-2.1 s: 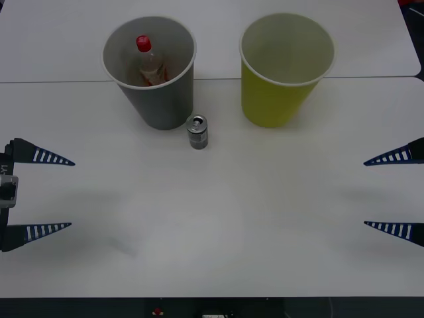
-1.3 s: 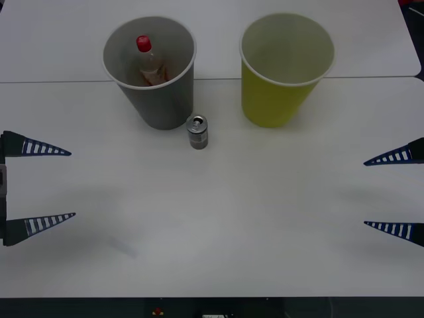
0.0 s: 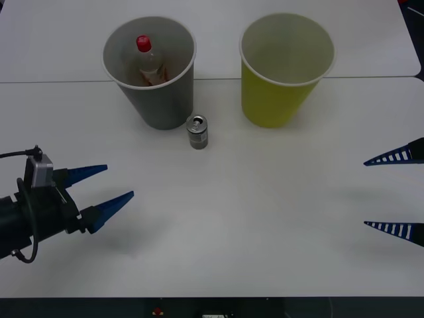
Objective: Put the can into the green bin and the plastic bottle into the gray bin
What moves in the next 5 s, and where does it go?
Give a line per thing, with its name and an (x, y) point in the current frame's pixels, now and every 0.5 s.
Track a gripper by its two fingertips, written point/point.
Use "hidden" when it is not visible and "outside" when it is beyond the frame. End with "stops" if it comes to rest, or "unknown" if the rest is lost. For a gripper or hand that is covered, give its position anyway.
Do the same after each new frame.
small silver drink can: (197, 132) (197, 132) (197, 132) (197, 132) (197, 132) (197, 132) (198, 133) (200, 136) (187, 138) (175, 140) (167, 141)
robot's left gripper: (129, 194)/(104, 169) (144, 175)/(114, 153) (165, 166)/(135, 145) (192, 154)/(163, 134) (204, 148)/(176, 128) (215, 141)/(187, 123) (213, 137)/(195, 126) (208, 134)/(206, 133) (203, 140)/(201, 138) (185, 142)/(184, 140) (177, 142)/(176, 140)

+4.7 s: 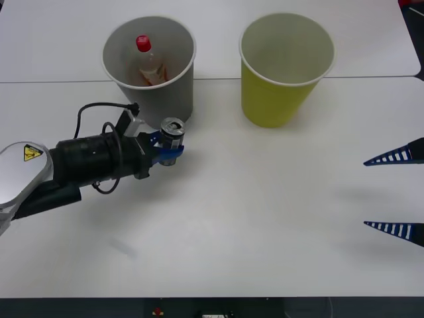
small silver drink can: (170, 141) (166, 141) (171, 126) (182, 81) (214, 40) (258, 15) hidden (272, 80) hidden hidden hidden
robot's left gripper: (180, 142)/(179, 140) (176, 143)/(175, 141) (178, 131)/(176, 129) (184, 84)/(182, 82) (215, 45)/(213, 42) (257, 18)/(255, 16) (286, 18)/(284, 16) (302, 33)/(279, 7) (295, 38)/outside (257, 54)/(230, 9) (209, 93)/(186, 44)

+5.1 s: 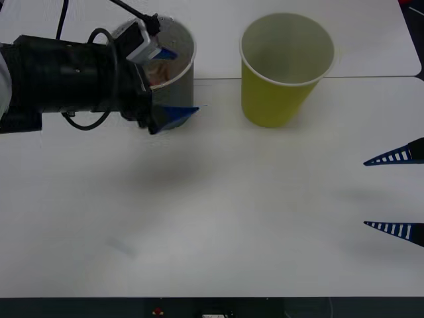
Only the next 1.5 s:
robot's left gripper: (193, 106)/(173, 58) (139, 148)/(128, 98) (98, 182)/(92, 131) (72, 203)/(71, 150)

